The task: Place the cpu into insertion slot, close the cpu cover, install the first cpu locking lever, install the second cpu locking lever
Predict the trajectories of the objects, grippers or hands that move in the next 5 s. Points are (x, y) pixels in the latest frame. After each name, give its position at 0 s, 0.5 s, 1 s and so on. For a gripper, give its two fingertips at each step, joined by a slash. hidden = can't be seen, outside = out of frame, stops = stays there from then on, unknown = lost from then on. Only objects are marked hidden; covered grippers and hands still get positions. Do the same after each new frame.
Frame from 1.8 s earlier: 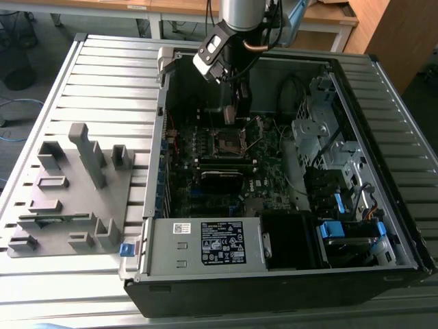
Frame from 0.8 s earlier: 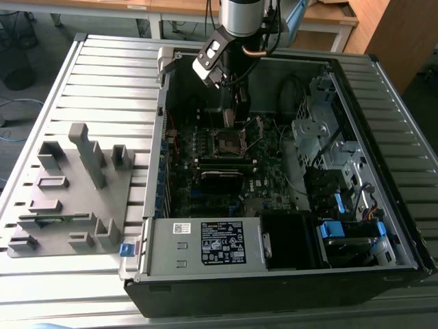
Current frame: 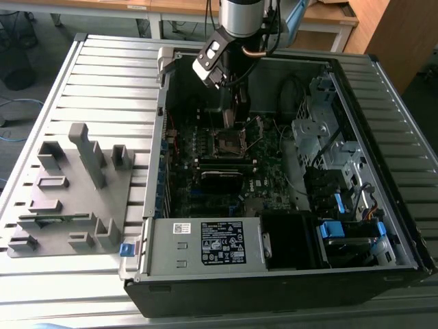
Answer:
CPU chip: (229, 119) (228, 120) (228, 122) (228, 124) (227, 125) (227, 127) stops
gripper: (228, 135)/(225, 122) (227, 137)/(225, 124) (227, 139)/(225, 126) (226, 140)/(224, 127) (226, 141)/(224, 128) stops

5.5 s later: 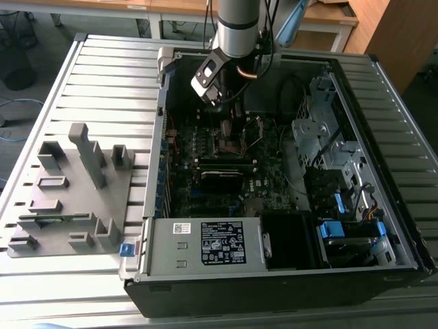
CPU chip: (226, 130) (225, 131) (225, 132) (225, 134) (225, 135) (224, 137) stops
gripper: (225, 143)/(223, 130) (225, 144)/(223, 131) (224, 146)/(223, 133) (224, 148)/(223, 135) (224, 148)/(223, 136) (224, 150)/(222, 137) (223, 151)/(222, 138) stops

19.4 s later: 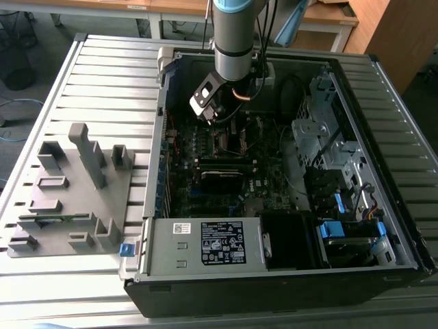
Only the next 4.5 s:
gripper: (222, 154)/(221, 142) (223, 155)/(221, 140) (223, 155)/(221, 140) (223, 154)/(221, 139) (223, 152)/(222, 137) (223, 151)/(222, 136) (223, 151)/(222, 136) (223, 149)/(222, 139) (223, 147)/(222, 142) (222, 144)/(222, 144)

